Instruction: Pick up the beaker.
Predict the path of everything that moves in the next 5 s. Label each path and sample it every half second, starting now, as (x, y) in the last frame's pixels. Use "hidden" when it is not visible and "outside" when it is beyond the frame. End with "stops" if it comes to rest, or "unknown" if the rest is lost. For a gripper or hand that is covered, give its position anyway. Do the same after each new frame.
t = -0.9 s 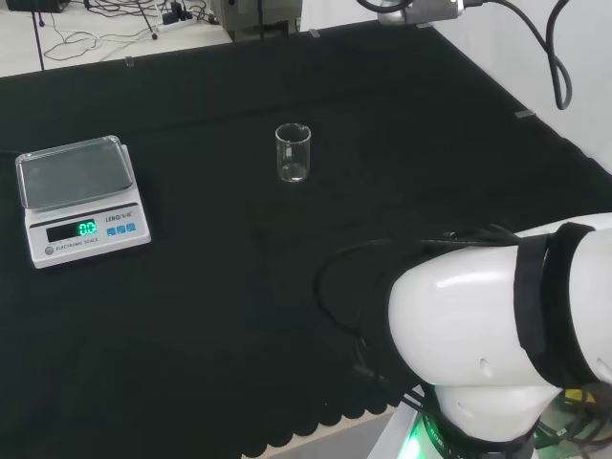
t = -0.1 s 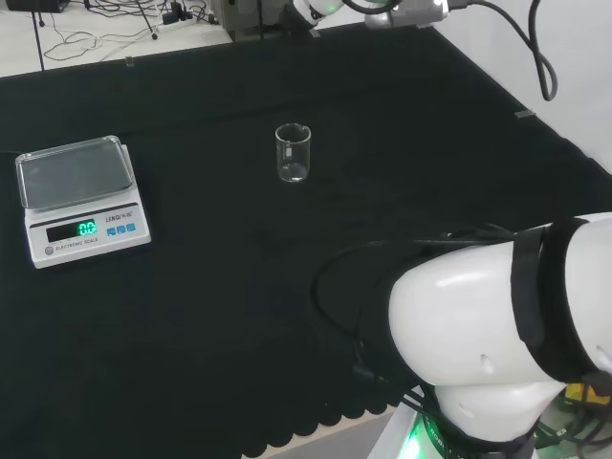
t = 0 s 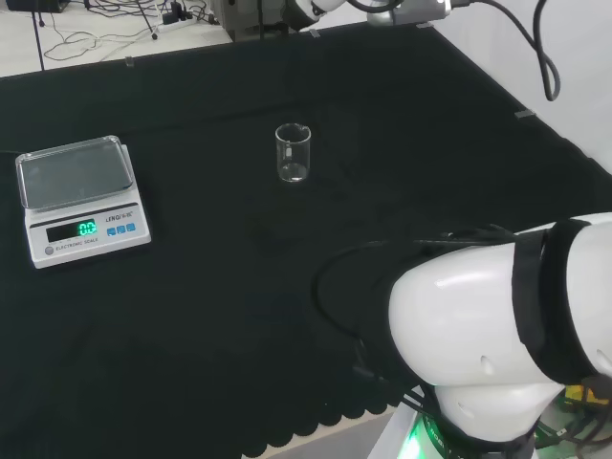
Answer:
robot's hand: outside outside (312, 11) (305, 29) (305, 39) (309, 56) (304, 75) (298, 95) (295, 115) (287, 127) (284, 140)

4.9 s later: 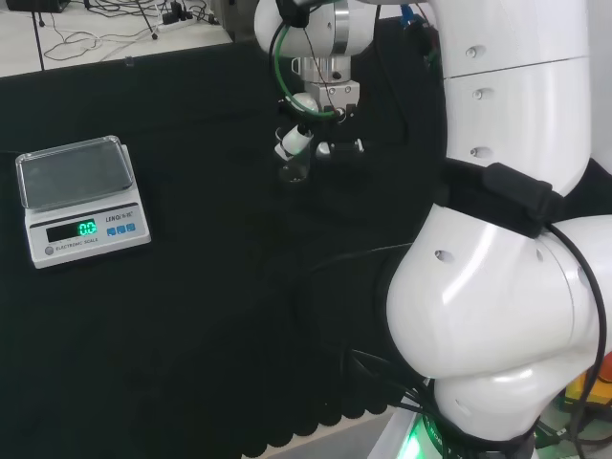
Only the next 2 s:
robot's hand: (284, 137) (280, 146) (285, 151) (291, 155) (283, 158)

